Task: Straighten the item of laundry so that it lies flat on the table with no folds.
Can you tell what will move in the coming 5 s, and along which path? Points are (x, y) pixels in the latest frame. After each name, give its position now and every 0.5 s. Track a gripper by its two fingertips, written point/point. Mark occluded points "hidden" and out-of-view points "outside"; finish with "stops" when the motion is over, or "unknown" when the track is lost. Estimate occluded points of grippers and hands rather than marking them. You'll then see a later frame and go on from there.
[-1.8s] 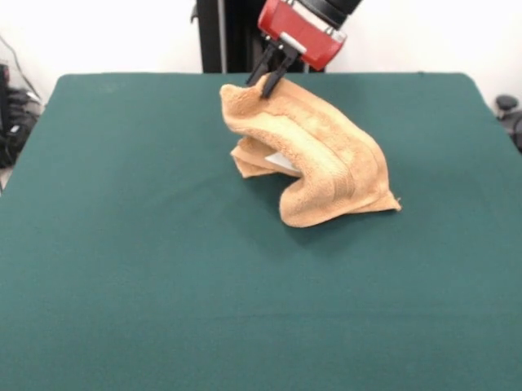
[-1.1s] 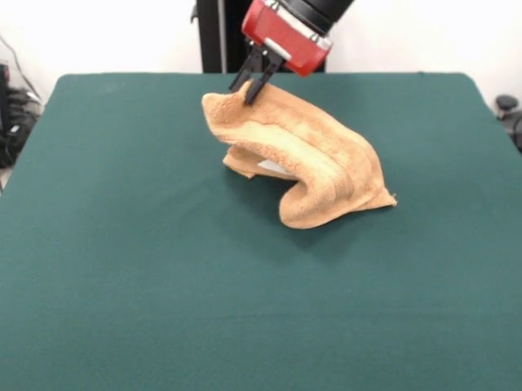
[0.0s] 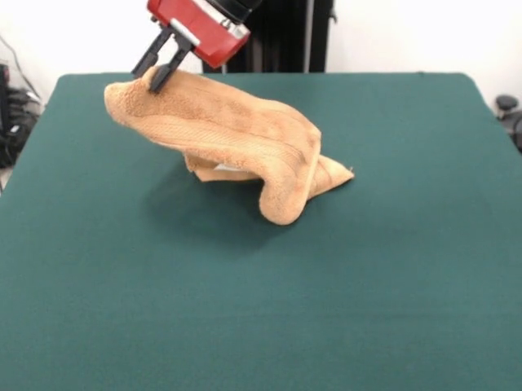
orange towel: (235, 138) (237, 140) (237, 130) (225, 123) (216, 121) (213, 122) (213, 131) (216, 148) (237, 144) (262, 139) (266, 151)
gripper: (145, 82)/(144, 81) (151, 85)/(150, 84) (163, 63)/(162, 62) (155, 42)/(154, 40) (151, 40)/(150, 39) (149, 39)/(148, 37) (147, 75)/(145, 74) (122, 127)/(120, 126) (154, 125)/(152, 125) (249, 68)/(248, 67) (236, 86)/(235, 85)

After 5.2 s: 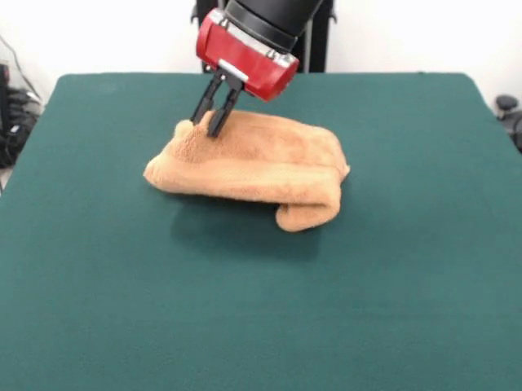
orange towel: (256, 165) (255, 167) (239, 179) (184, 197) (151, 206) (150, 207) (152, 205) (153, 204) (152, 204) (150, 204) (138, 211)
gripper: (204, 125)/(203, 124) (216, 124)/(214, 123) (176, 139)/(174, 138) (60, 173)/(58, 172) (20, 226)/(19, 225) (28, 258)/(26, 257) (52, 217)/(51, 216) (59, 213)/(58, 212) (60, 214)/(59, 213) (56, 218)/(55, 217) (35, 234)/(34, 233)

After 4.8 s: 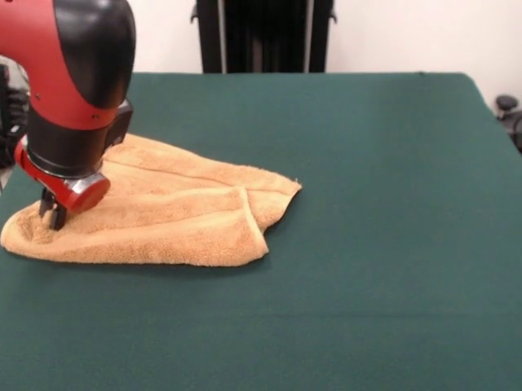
orange towel: (148, 204) (123, 220) (118, 221) (118, 221) (120, 222) (126, 222) stops
gripper: (49, 224)/(48, 223) (10, 259)/(9, 258) outside (2, 278)/outside (24, 277)/(22, 276) (60, 270)/(59, 270) (72, 264)/(71, 264) (82, 267)/(45, 251) (75, 265)/(40, 249) (56, 276)/(30, 259) (63, 279)/(43, 262)

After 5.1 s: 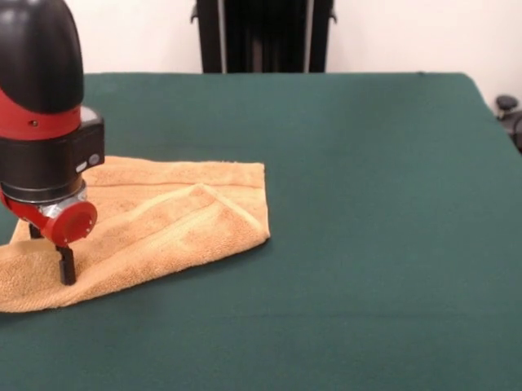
orange towel: (129, 222) (130, 222) (161, 213) (183, 207) (186, 207) (193, 206) (197, 205) (199, 205) (201, 206) (205, 204) (226, 197)
gripper: (63, 279)/(43, 262) (64, 279)/(46, 262) (108, 265)/(95, 247) (136, 259)/(126, 241) (138, 260)/(128, 242) (148, 253)/(144, 246) (153, 249)/(153, 249) (157, 253)/(154, 245) (162, 260)/(155, 241) (161, 260)/(158, 241) (201, 243)/(204, 225)

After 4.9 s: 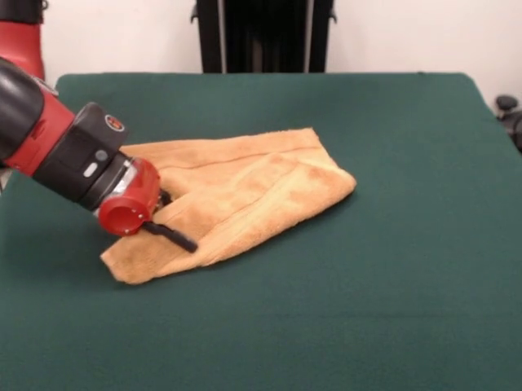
orange towel: (223, 198) (235, 194) (237, 194) (254, 204) (290, 205) (294, 208) (292, 200) stops
gripper: (188, 248)/(191, 229) (209, 242)/(212, 225) (218, 240)/(216, 227) (237, 250)/(239, 241) (308, 245)/(301, 240) (346, 235)/(323, 234) (330, 212)/(299, 207) (241, 198)/(210, 188) (130, 227)/(111, 216) (111, 238)/(101, 229) (108, 239)/(101, 230)

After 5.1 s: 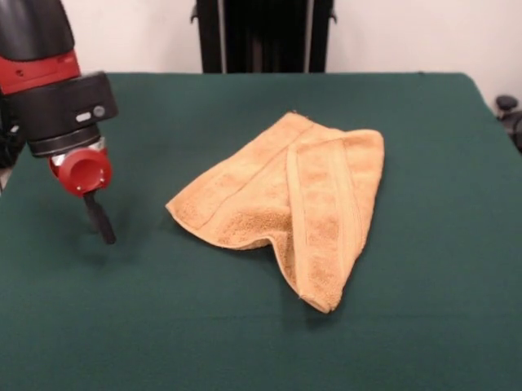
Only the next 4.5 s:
orange towel: (291, 200) (291, 200) (303, 196) (334, 184) (347, 173) (348, 173) (348, 171) (343, 167) stops
gripper: (108, 240)/(102, 231) (114, 247)/(114, 238) (175, 246)/(174, 236) (306, 202)/(292, 192) (303, 190)/(294, 183) (300, 179)/(300, 179) (295, 178)/(295, 178) (281, 183)/(281, 183) (231, 206)/(231, 206) (152, 222)/(152, 222)

